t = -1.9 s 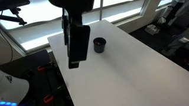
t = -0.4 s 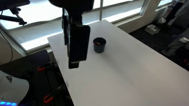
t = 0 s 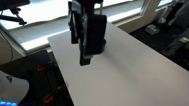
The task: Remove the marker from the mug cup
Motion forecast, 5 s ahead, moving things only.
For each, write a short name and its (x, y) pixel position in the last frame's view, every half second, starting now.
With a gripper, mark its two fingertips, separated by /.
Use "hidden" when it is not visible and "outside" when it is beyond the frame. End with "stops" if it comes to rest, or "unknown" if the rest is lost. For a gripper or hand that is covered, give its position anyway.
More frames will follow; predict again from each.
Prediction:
gripper: (85, 63)/(75, 44) (116, 37)/(92, 29) (118, 37)/(94, 29) (144, 21)/(111, 21) (131, 5)/(106, 9) (126, 6)/(103, 11) outside/(116, 6) (123, 1)/(110, 11) (118, 7)/(107, 15) (114, 12)/(104, 19) (109, 25)/(100, 30)

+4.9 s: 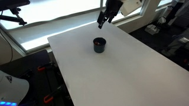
gripper: (109, 23)/(101, 28) (109, 26)/(101, 31) (103, 31)/(97, 35) (102, 34)/(96, 38) (101, 36)/(95, 40) (100, 37)/(94, 41) (101, 38)/(95, 42) (105, 45)/(99, 50) (104, 44)/(99, 49) (103, 40)/(100, 44) (102, 40)/(99, 44)

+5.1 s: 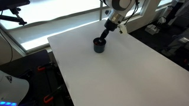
gripper: (101, 40)/(99, 44) (99, 41)/(97, 46) (98, 42)/(96, 46) (97, 45)/(96, 47) (97, 45)/(96, 46) (101, 40)/(99, 45) (104, 38)/(101, 43) (107, 36)/(105, 41) (107, 35)/(105, 40) (104, 38)/(102, 43) (104, 38)/(103, 42)

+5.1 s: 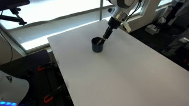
red and white marker: (99, 43) (99, 43) (99, 43) (99, 44) (99, 45) (100, 45) (101, 38) (105, 29) (114, 26) (120, 34) (113, 44)
gripper: (104, 38)/(103, 42) (104, 38)/(103, 42) (102, 40)/(103, 45) (102, 42)/(102, 44) (102, 43)/(102, 43) (104, 42)/(103, 43) (106, 33)/(105, 34) (107, 21)/(107, 22) (118, 17)/(118, 18) (124, 27)/(123, 28) (117, 38)/(116, 39)

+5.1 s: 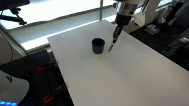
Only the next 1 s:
red and white marker: (112, 47) (108, 53) (114, 57)
gripper: (115, 41)/(115, 42) (112, 48)/(111, 49) (112, 49)/(110, 51)

